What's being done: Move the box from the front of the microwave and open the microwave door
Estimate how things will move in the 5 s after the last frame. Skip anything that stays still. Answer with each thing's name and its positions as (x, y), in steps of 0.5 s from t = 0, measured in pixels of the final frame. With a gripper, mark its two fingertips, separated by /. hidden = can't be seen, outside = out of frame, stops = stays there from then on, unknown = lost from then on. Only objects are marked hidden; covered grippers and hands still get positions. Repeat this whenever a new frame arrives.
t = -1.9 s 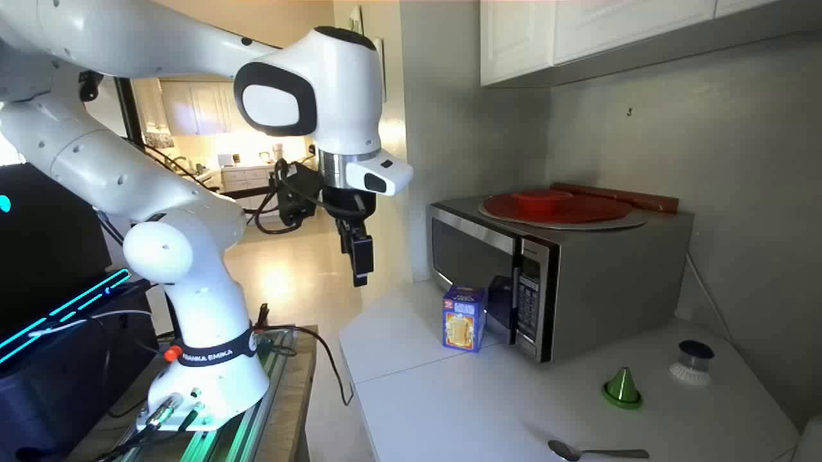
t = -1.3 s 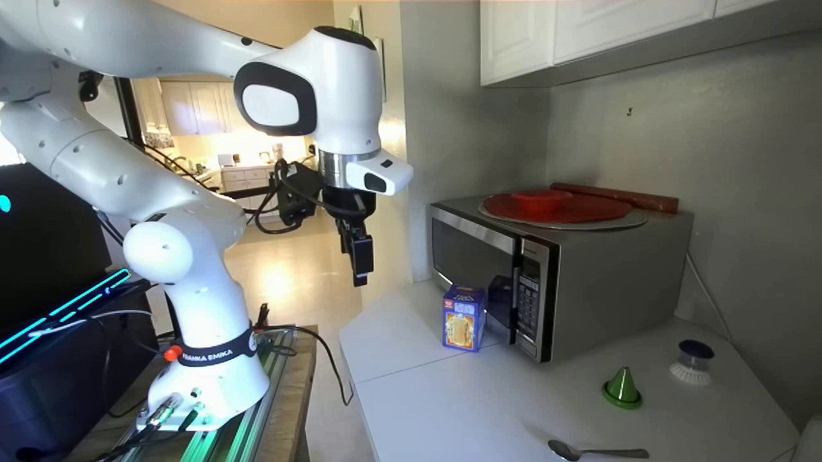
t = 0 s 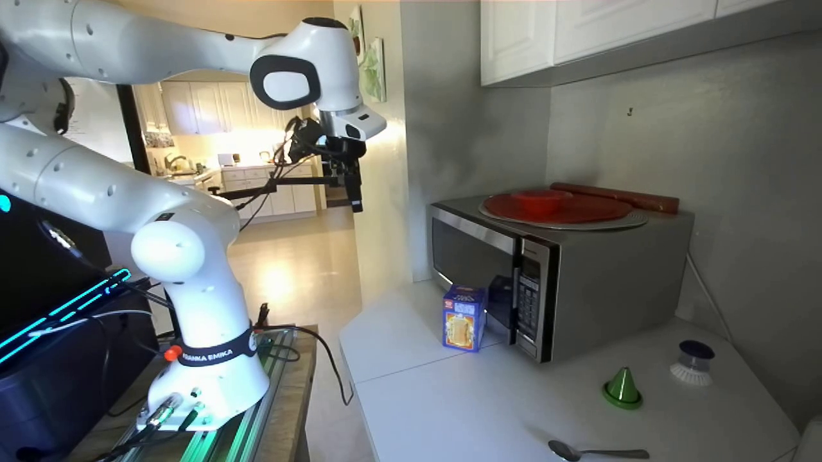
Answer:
gripper: (359, 212)/(357, 191) (365, 213)/(364, 192) (396, 221)/(396, 201) (430, 235)/(429, 217) (443, 262)/(442, 253) (448, 261)/(447, 261) (454, 261)/(454, 261) (454, 262)/(454, 262) (456, 270)/(456, 270) (463, 279)/(463, 278) (475, 297)/(475, 297)

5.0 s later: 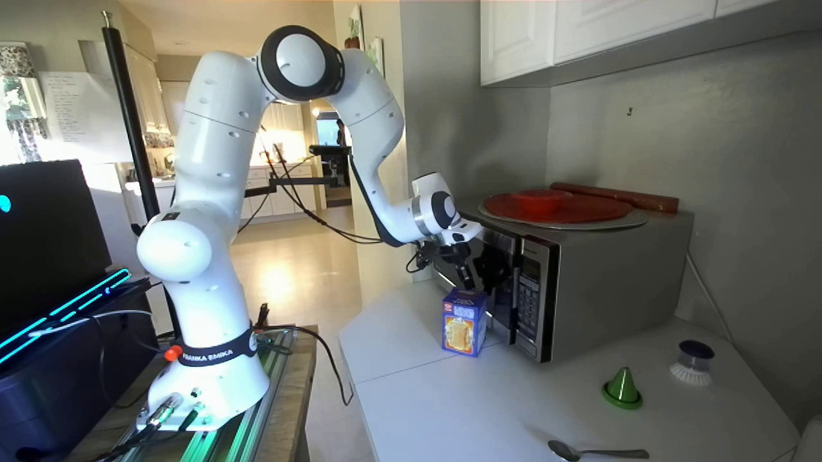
blue cardboard food box: (464, 322) (475, 335) (487, 350) (502, 366) (519, 383) (522, 389) stops
gripper: (475, 297)/(475, 297) (490, 308)/(490, 307) (505, 321)/(505, 320) (525, 336)/(525, 336) (550, 352)/(550, 352) (547, 352)/(547, 352) (555, 322)/(555, 322) (535, 277)/(535, 276) (500, 253)/(500, 253) (460, 212)/(459, 212) (445, 199)/(445, 199)

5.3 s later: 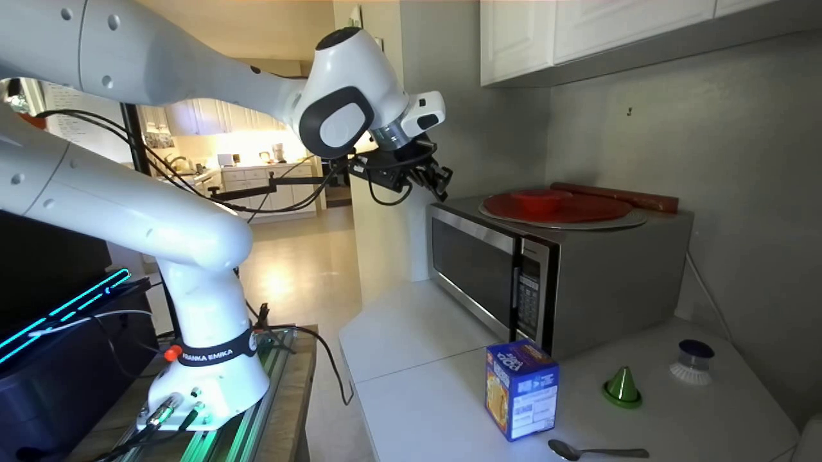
gripper: (445, 199)/(445, 199) (442, 188)/(441, 188) (451, 172)/(450, 172) (473, 184)/(473, 184) (483, 202)/(483, 202) (485, 203)/(485, 203) (497, 202)/(497, 202) (502, 210)/(502, 210) (506, 219)/(506, 218) (511, 225)/(511, 225) (513, 229)/(513, 228)

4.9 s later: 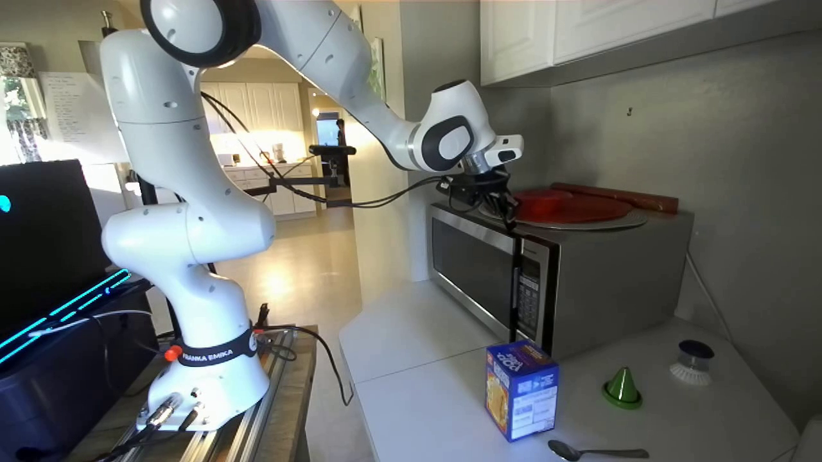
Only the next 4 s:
black and silver microwave door: (473, 268) (473, 268) (471, 269) (462, 271) (438, 275) (404, 274) (384, 269) (377, 264) (373, 259)
gripper: (513, 228)/(512, 228) (515, 229)/(514, 229) (514, 231)/(514, 231) (503, 235)/(503, 235) (458, 272)/(458, 271) (434, 268)/(434, 268) (419, 249)/(419, 249) (431, 228)/(422, 222) (442, 221)/(426, 206)

